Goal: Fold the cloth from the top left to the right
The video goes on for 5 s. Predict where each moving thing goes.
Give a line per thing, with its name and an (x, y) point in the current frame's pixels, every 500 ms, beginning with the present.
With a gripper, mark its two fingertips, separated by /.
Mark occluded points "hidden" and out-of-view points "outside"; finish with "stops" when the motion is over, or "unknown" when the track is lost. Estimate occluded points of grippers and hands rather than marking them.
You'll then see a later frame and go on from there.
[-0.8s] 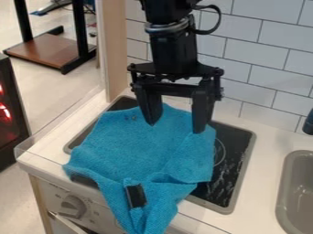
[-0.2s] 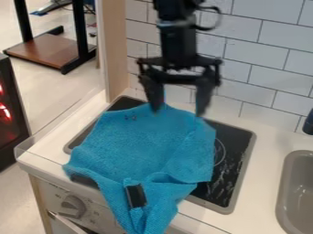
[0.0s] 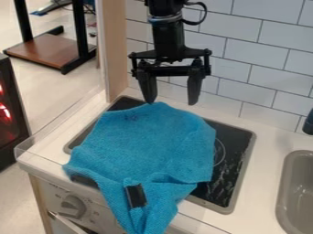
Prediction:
blue cloth: (144, 157) (144, 157) (144, 157) (144, 158) (144, 158) (141, 154) (138, 151) (139, 146) (142, 155) (142, 166) (141, 168)
black robot gripper: (150, 103)/(192, 105) (128, 98)/(163, 98) (115, 97)/(146, 98) (117, 105)/(145, 107) (119, 112)/(145, 116) (123, 103)/(142, 106) (127, 94)/(139, 95) (135, 82)/(143, 83) (153, 102)/(161, 104) (161, 139)/(168, 143) (162, 159)/(169, 162)

